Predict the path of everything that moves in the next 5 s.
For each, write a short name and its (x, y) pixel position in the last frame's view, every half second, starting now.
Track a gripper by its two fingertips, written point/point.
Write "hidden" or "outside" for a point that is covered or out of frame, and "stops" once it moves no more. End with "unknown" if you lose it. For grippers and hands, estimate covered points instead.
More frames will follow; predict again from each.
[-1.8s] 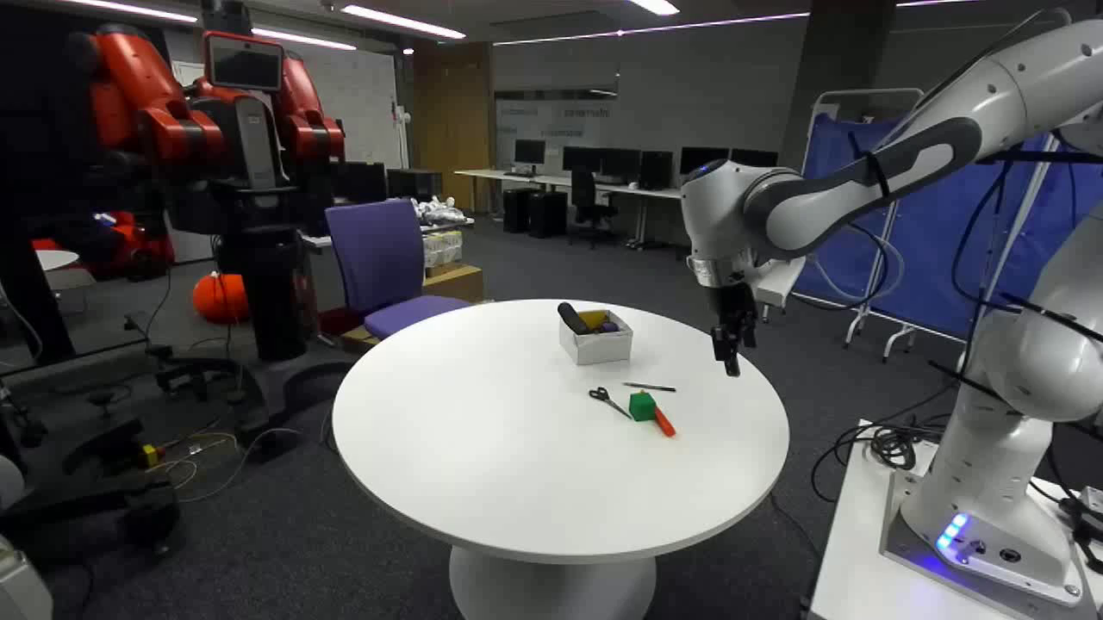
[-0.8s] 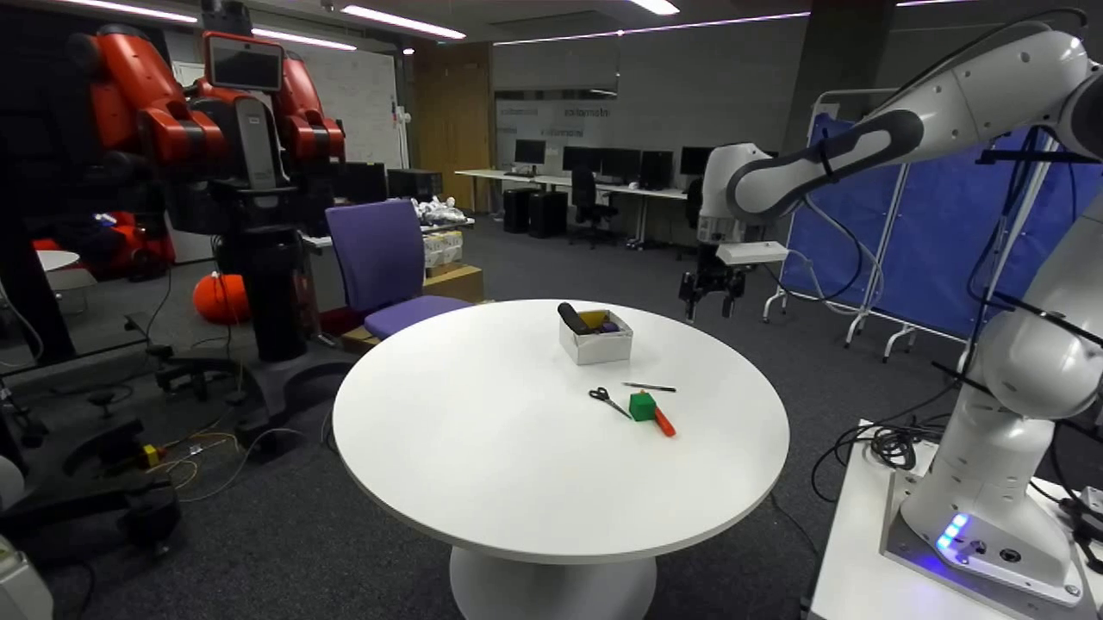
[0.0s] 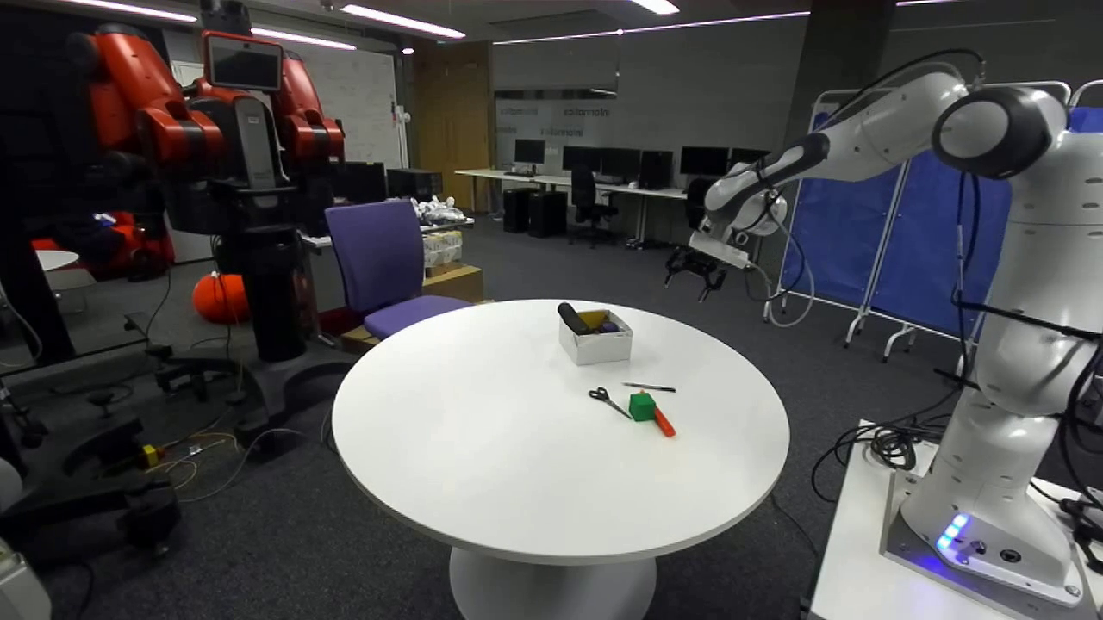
gripper: (700, 299)/(669, 286) (673, 300)/(650, 280) (664, 307)/(646, 285) (648, 315)/(630, 292) (632, 319)/(616, 296) (637, 332)/(620, 309) (644, 335)/(627, 314) (652, 337)/(634, 317) (651, 338)/(632, 319) (646, 337)/(625, 319) (639, 342)/(617, 325)

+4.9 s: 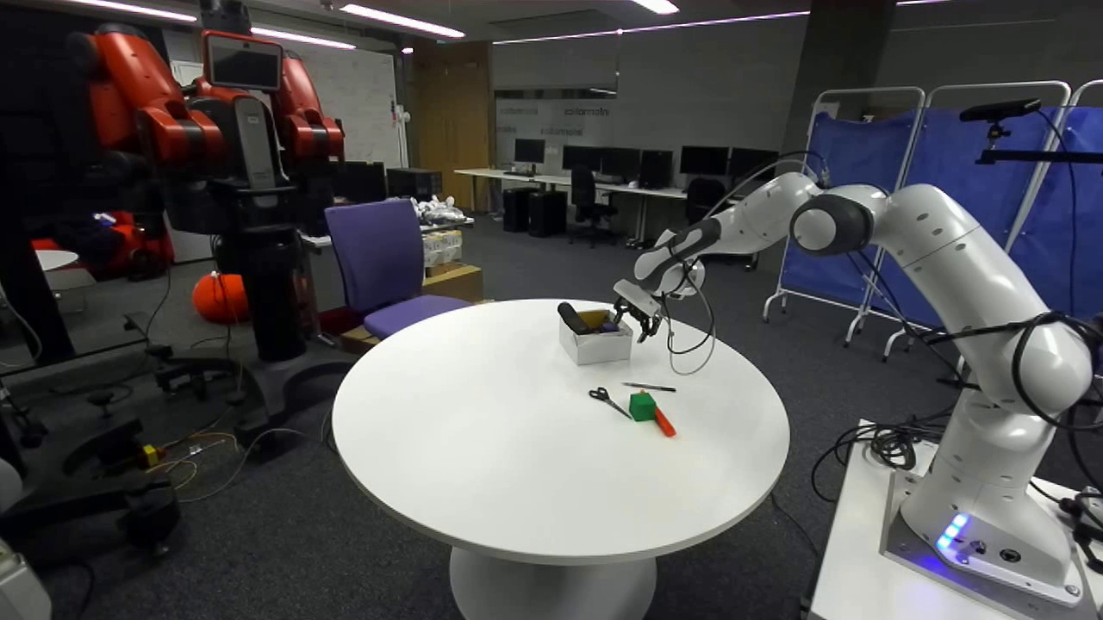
white cardboard box: (596, 338) (596, 338) (596, 338) (596, 339) (593, 343) (589, 348) (579, 350) (574, 348) (568, 357) (561, 376) (572, 412)
gripper: (639, 341)/(618, 324) (639, 347)/(617, 331) (642, 344)/(620, 328) (636, 341)/(624, 333) (630, 336)/(628, 335) (628, 339)/(627, 338) (619, 336)/(618, 335) (603, 325)/(601, 324) (603, 329)/(601, 328) (599, 343)/(597, 343) (612, 372)/(610, 371)

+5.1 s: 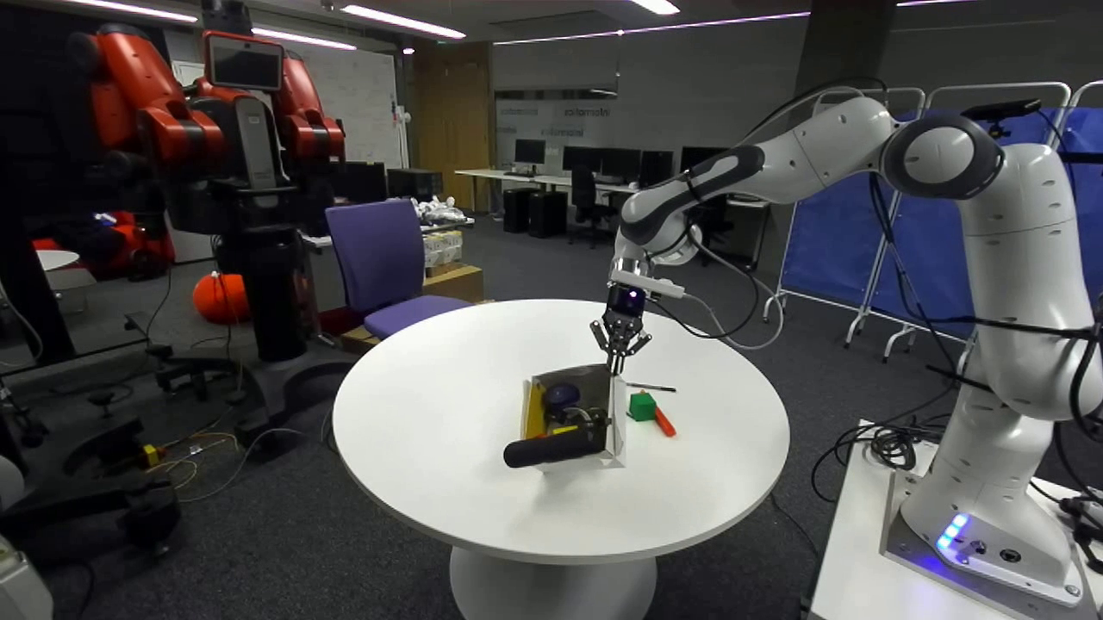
white cardboard box: (574, 417) (592, 426) (608, 413) (620, 432) stops
gripper: (615, 376)/(613, 376) (633, 384)/(630, 383) (647, 369)/(644, 368) (657, 359)/(632, 352) (672, 334)/(633, 327) (683, 323)/(647, 321) (669, 325)/(636, 316) (671, 331)/(638, 324) (665, 367)/(632, 361) (655, 386)/(621, 379) (661, 402)/(626, 399)

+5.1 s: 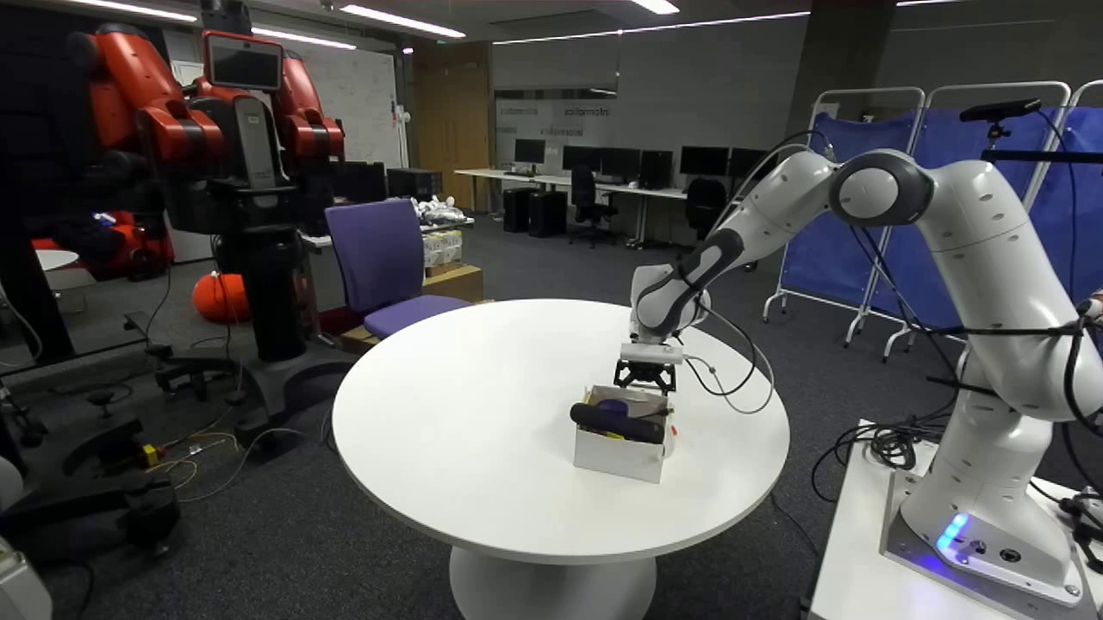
green block: hidden hidden hidden (636, 377) (627, 348) (637, 362) (644, 410) stops
gripper: (661, 404)/(626, 400) (671, 404)/(636, 404) (668, 404)/(647, 406) (650, 386)/(629, 389) (635, 341)/(613, 345) (644, 358)/(623, 365) (649, 372)/(621, 380) (656, 367)/(621, 376) (693, 367)/(658, 373) (718, 365)/(684, 366) (706, 381)/(673, 379)

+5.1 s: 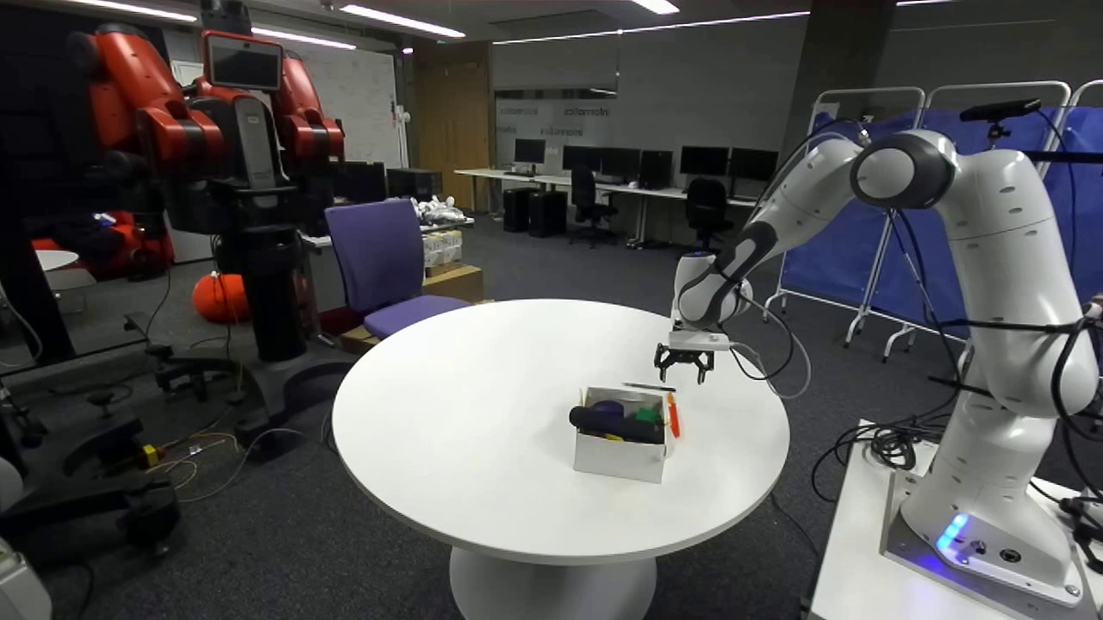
orange tool: (674, 417) (674, 417) (674, 417) (674, 417) (674, 417) (674, 417) (674, 417) (674, 417) (675, 412) (684, 386) (671, 376)
gripper: (699, 382)/(665, 380) (680, 393)/(647, 392) (667, 411)/(633, 412) (668, 415)/(634, 416) (673, 413)/(639, 414) (687, 417)/(651, 420) (693, 418)/(658, 421) (689, 423)/(665, 426) (680, 419)/(670, 420) (689, 392)/(680, 393) (681, 361)/(672, 364)

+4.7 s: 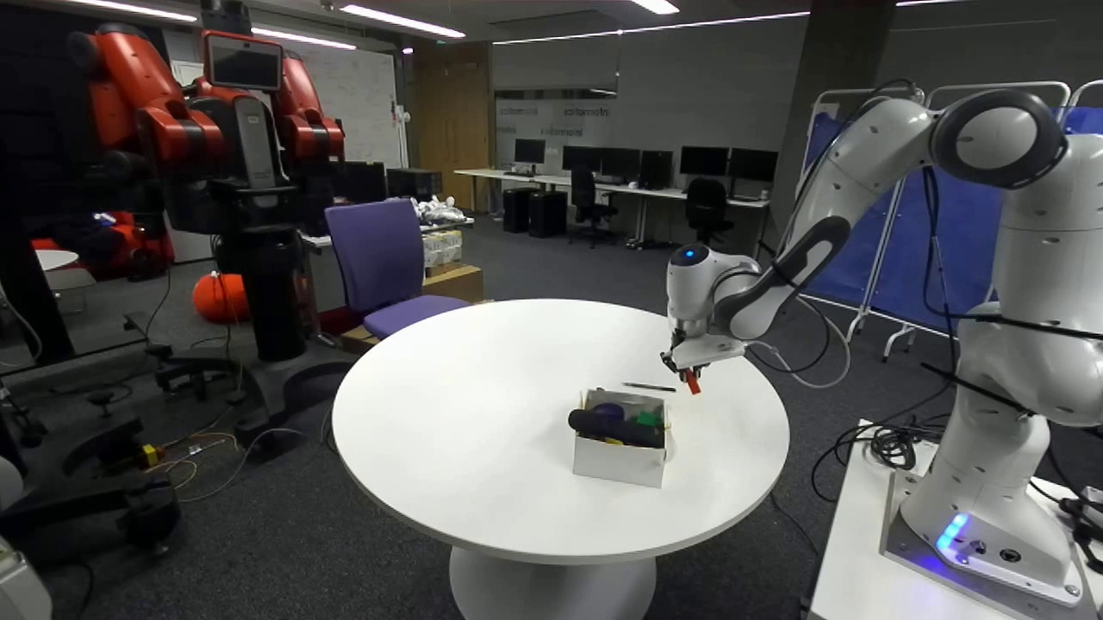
orange tool: (688, 375) (662, 376) (637, 377) (620, 387) (608, 403) (612, 406) (616, 412) (621, 416) (618, 415) stops
gripper: (693, 377)/(684, 379) (673, 366)/(664, 369) (649, 382)/(641, 386) (630, 393)/(623, 399) (624, 411)/(617, 418) (627, 416)/(620, 423) (634, 423)/(627, 430) (649, 411)/(627, 434) (662, 386)/(632, 407) (656, 374)/(624, 387) (655, 367)/(623, 374)

